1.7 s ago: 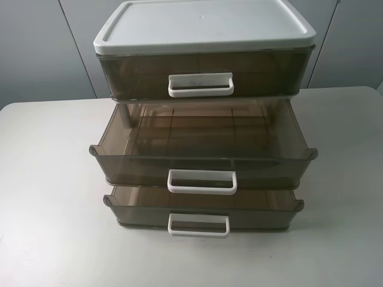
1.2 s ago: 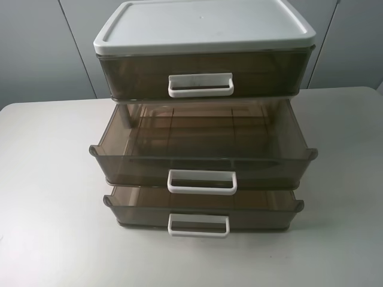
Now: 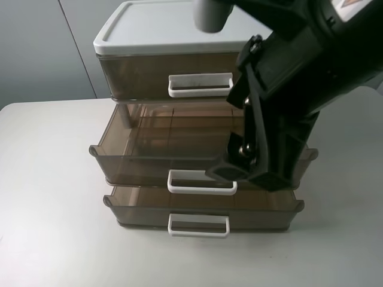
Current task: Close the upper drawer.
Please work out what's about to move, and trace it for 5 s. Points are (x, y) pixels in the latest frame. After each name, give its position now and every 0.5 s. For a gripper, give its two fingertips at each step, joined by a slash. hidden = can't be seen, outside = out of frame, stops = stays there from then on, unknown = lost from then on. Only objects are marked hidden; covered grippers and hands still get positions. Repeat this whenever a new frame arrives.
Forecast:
translucent brown drawer with white handle: (203, 142) (204, 141) (205, 139) (205, 137) (203, 129) (203, 123) (203, 123) (203, 123) (203, 123) (203, 123) (203, 118)
black robot gripper: (268, 185)/(220, 176) (250, 207)/(216, 198) (232, 229)/(212, 220) (214, 251)/(208, 242) (196, 225)/(189, 218) (195, 205)/(188, 198) (175, 207)/(169, 200) (188, 234)/(187, 224) (183, 231)/(180, 216) (173, 218)/(164, 197) (175, 207)/(165, 187)

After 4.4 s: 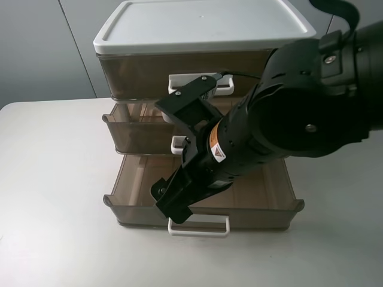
translucent brown drawer with white handle: (203, 123) (203, 119) (203, 114) stops
black robot gripper: (172, 219)/(164, 199) (174, 208)/(165, 189) (175, 193)/(164, 174) (167, 189)/(155, 169) (158, 184)/(148, 162) (155, 185)/(143, 159) (199, 178)/(208, 139) (267, 161)/(312, 106) outside outside outside

